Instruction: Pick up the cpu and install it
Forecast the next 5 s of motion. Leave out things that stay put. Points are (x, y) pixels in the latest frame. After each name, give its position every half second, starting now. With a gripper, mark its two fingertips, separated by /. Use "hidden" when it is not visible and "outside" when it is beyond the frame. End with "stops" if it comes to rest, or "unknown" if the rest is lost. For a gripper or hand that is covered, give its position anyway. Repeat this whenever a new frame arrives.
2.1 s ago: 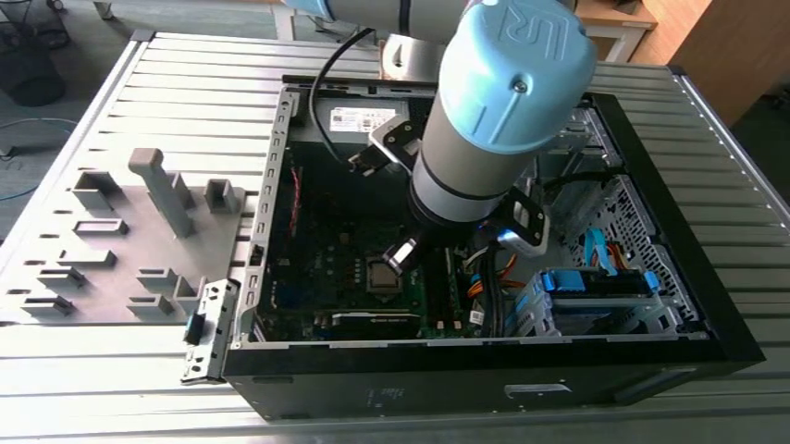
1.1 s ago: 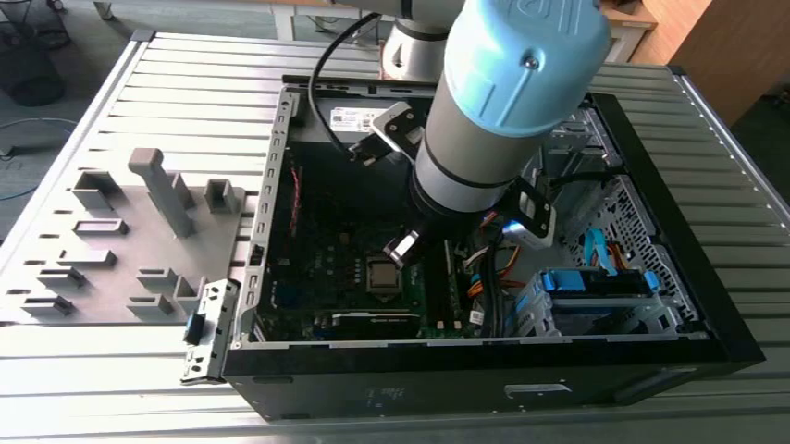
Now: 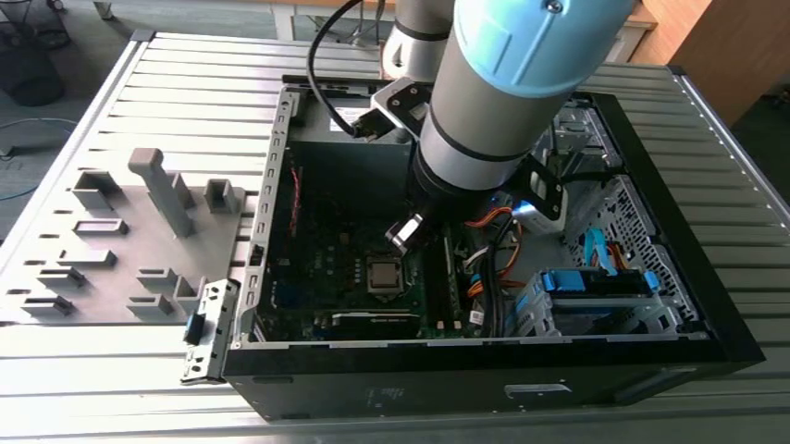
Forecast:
gripper: (430, 239)/(429, 240) (430, 239)/(429, 240) (430, 239)/(429, 240) (425, 240)/(425, 240) (421, 244)/(420, 244) (417, 248)/(417, 249) (417, 251)/(417, 251) (417, 251)/(417, 251) (417, 251)/(417, 252) (416, 254)/(416, 254) (409, 258)/(409, 258)

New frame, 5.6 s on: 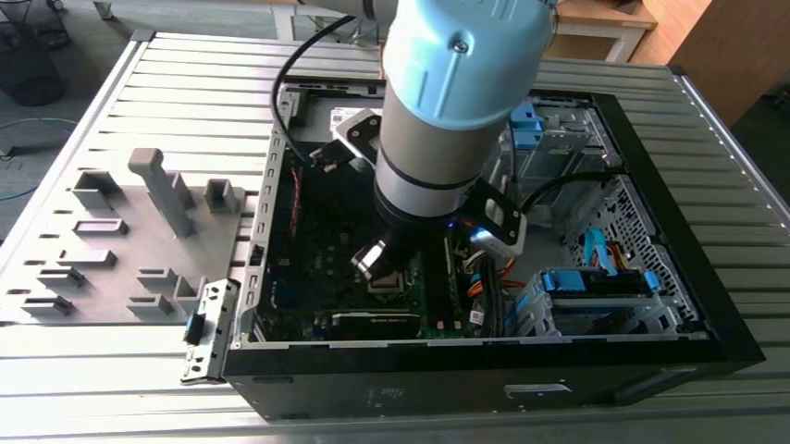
gripper: (402, 267)/(402, 267) (399, 272)/(399, 272) (399, 276)/(399, 277) (399, 281)/(398, 281) (399, 284)/(398, 284) stops

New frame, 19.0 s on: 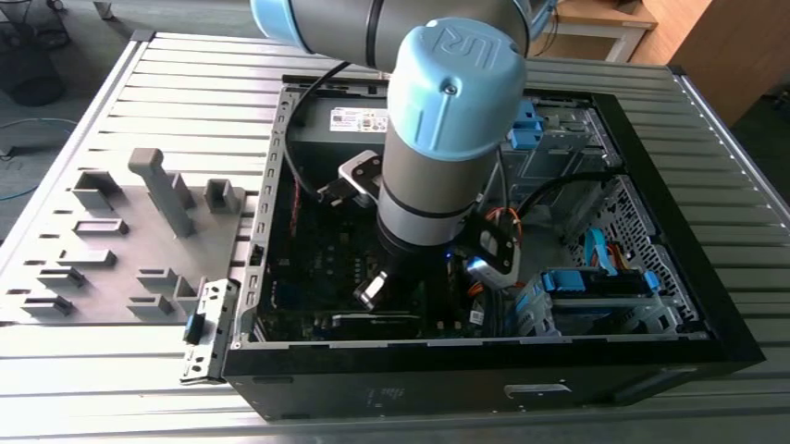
gripper: (406, 301)/(405, 301) (406, 299)/(406, 299) (407, 297)/(407, 297) (407, 293)/(407, 293) (407, 287)/(407, 287) (408, 281)/(407, 281) (408, 274)/(408, 274) (409, 267)/(409, 267) (409, 262)/(409, 263) stops

